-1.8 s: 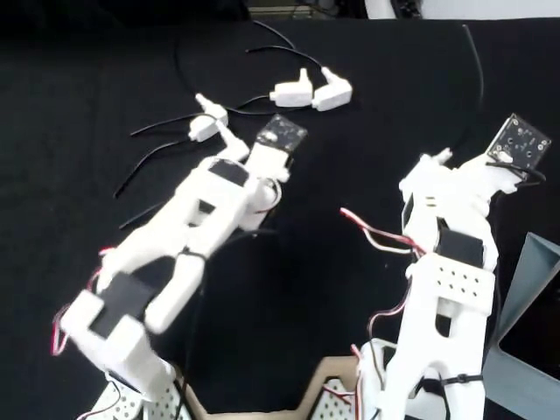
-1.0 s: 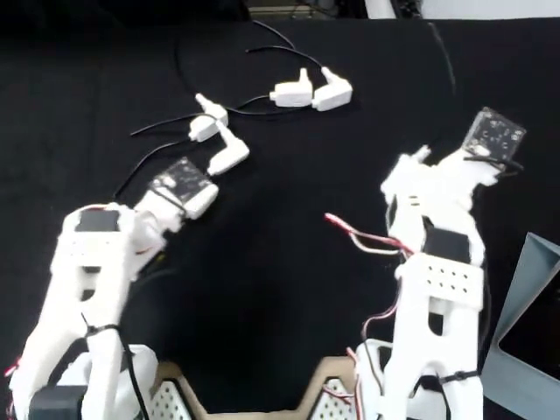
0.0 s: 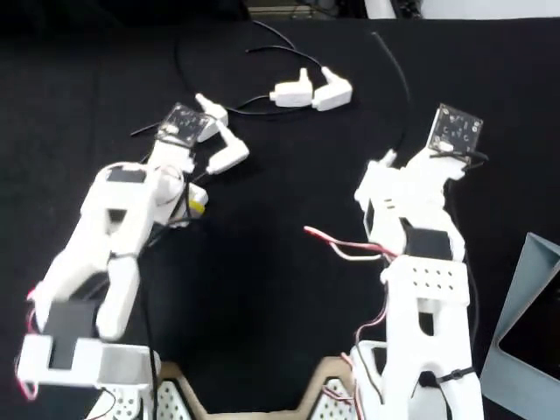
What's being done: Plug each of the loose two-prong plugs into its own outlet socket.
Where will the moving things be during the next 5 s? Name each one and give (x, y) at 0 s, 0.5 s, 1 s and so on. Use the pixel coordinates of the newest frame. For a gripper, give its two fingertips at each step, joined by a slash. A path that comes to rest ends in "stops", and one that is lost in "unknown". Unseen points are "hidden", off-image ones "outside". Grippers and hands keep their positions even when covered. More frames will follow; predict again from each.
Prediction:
white outlet socket with black cord: (186, 205) hidden hidden (227, 280) (227, 280) (227, 280) hidden (213, 241) stops
white two-prong plug with black cord: (384, 165) (384, 165) (354, 177) (304, 199) (290, 206) (302, 204) (304, 204) (291, 205) (252, 209) (224, 217) (223, 224)
left gripper: (174, 198)/(203, 209) (207, 223)/(224, 232) (214, 246)/(225, 251) (202, 268)/(213, 267) (202, 277)/(218, 284) (209, 279)/(235, 304) (213, 250)/(227, 260) (202, 244)/(218, 249) (167, 238)/(193, 235) (135, 233)/(177, 229) (144, 222)/(192, 218)
right gripper: (374, 161)/(391, 170) (374, 161)/(391, 170) (343, 175)/(361, 180) (293, 197)/(312, 198) (280, 206)/(299, 204) (291, 204)/(311, 204) (292, 203)/(312, 204) (280, 205)/(299, 204) (242, 212)/(261, 207) (213, 222)/(232, 215) (213, 231)/(231, 222)

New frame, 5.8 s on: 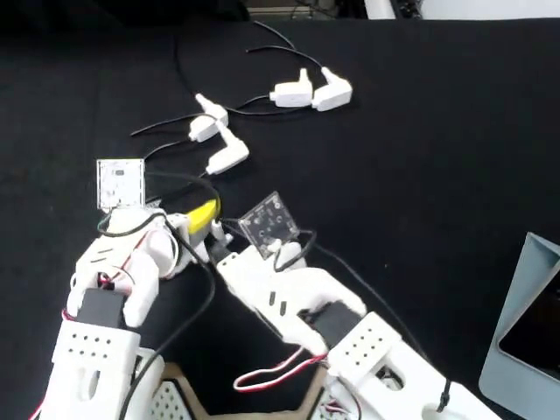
left gripper: (159, 203)/(216, 199) (170, 211)/(226, 212) (165, 213)/(224, 215) (131, 213)/(191, 210) (128, 214)/(188, 211) (125, 215)/(185, 211) (121, 215)/(180, 210) stops
right gripper: (212, 244)/(229, 233) (214, 250)/(232, 239) (215, 249)/(233, 238) (218, 241)/(236, 232) (217, 236)/(235, 227) (215, 232)/(233, 223) (214, 232)/(232, 223) (215, 231)/(233, 222) (212, 228)/(231, 219) (211, 230)/(229, 222) (211, 233)/(229, 224)

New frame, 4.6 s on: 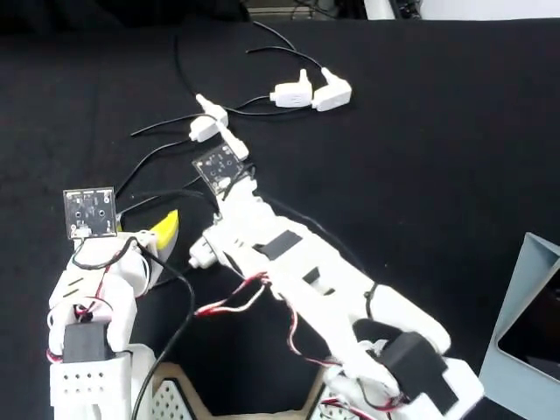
white outlet socket with black cord: (209, 248) (209, 253) (211, 255) (211, 255) (211, 255) (211, 255) (216, 251) (218, 250) (219, 253) (220, 254) (217, 249)
white two-prong plug with black cord: (220, 228) (221, 230) (225, 235) (225, 235) (226, 235) (223, 233) (224, 234) (229, 229) (240, 209) (276, 192) (295, 187)
left gripper: (118, 215)/(177, 210) (118, 215)/(177, 210) (118, 215)/(177, 210) (118, 215)/(177, 210) (118, 215)/(177, 210) (118, 215)/(177, 210) (118, 215)/(177, 210) (118, 215)/(177, 210) (135, 222)/(191, 222) (174, 239)/(219, 255) (195, 244)/(232, 266)
right gripper: (211, 231)/(229, 222) (212, 234)/(230, 225) (214, 240)/(233, 231) (214, 239)/(234, 231) (215, 240)/(234, 232) (213, 238)/(231, 230) (215, 238)/(233, 229) (218, 233)/(237, 225) (229, 212)/(248, 207) (264, 190)/(284, 189) (283, 184)/(304, 185)

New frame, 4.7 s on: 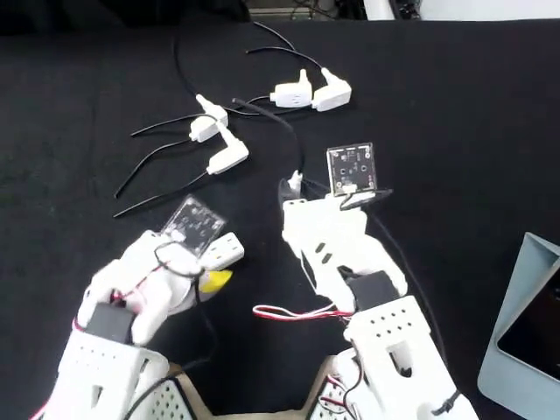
white outlet socket with black cord: (220, 254) (215, 245) (211, 236) (208, 231) (207, 231) (206, 231) (206, 231) (206, 231) (207, 233) (209, 236) (211, 239)
white two-prong plug with black cord: (295, 186) (295, 188) (295, 189) (283, 194) (252, 204) (221, 214) (214, 214) (214, 210) (214, 208) stops
left gripper: (192, 248)/(232, 273) (198, 241)/(232, 262) (204, 234)/(231, 251) (191, 226)/(218, 236) (150, 216)/(184, 214) (110, 205)/(151, 192) (101, 203)/(144, 188) (101, 203)/(144, 188) (109, 197)/(155, 184) (121, 187)/(172, 176) (137, 178)/(193, 170)
right gripper: (283, 183)/(304, 184) (283, 184)/(304, 185) (283, 186)/(304, 186) (271, 191)/(291, 191) (241, 203)/(260, 200) (210, 215)/(229, 209) (204, 215)/(223, 208) (203, 211)/(222, 204) stops

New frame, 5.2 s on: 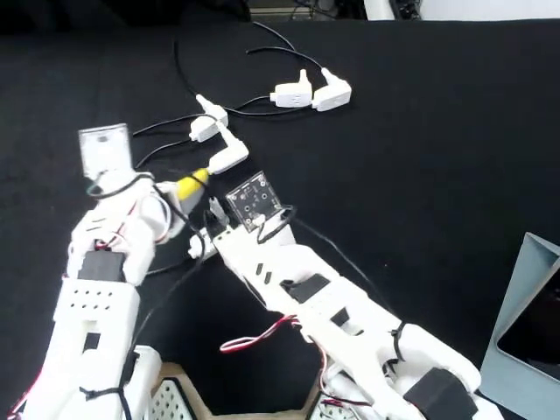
white outlet socket with black cord: (210, 239) (210, 239) (210, 239) (210, 239) (210, 239) (210, 240) (210, 241) (211, 243) (217, 233) (241, 179) (253, 159)
white two-prong plug with black cord: (218, 212) (220, 217) (224, 212) (224, 219) (224, 219) (223, 222) (224, 226) (225, 229) (231, 220) (257, 166) (269, 146)
left gripper: (150, 176)/(207, 170) (177, 196)/(226, 199) (105, 190)/(154, 175) (99, 190)/(149, 174) (98, 190)/(149, 174) (98, 190)/(149, 174) (98, 190)/(149, 174) (98, 190)/(149, 174) (97, 190)/(148, 174) (95, 191)/(145, 174) (97, 195)/(139, 182)
right gripper: (207, 214)/(227, 207) (209, 221)/(228, 213) (213, 212)/(233, 206) (213, 218)/(233, 213) (213, 219)/(233, 213) (212, 222)/(232, 216) (213, 226)/(232, 220) (214, 231)/(234, 224) (220, 222)/(240, 215) (246, 168)/(265, 162) (272, 152)/(289, 147)

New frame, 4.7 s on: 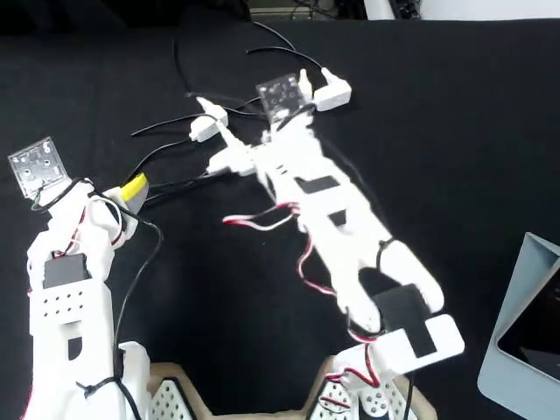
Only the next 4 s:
white outlet socket with black cord: (250, 157) (254, 160) (258, 163) stops
white two-prong plug with black cord: (267, 144) (270, 148) (273, 151) stops
left gripper: (94, 191)/(144, 174) (99, 199)/(135, 187) (104, 206)/(125, 199) (107, 215)/(116, 212) (107, 226)/(115, 224) (108, 230)/(116, 228) (114, 240)/(122, 237) (123, 255)/(132, 254) (123, 255)/(132, 254)
right gripper: (256, 147)/(276, 141) (282, 155)/(298, 151) (308, 163)/(321, 160) (329, 155)/(339, 153) (327, 122)/(336, 121) (330, 166)/(339, 165) (333, 221)/(341, 220) (332, 263)/(339, 262) (333, 281)/(340, 280)

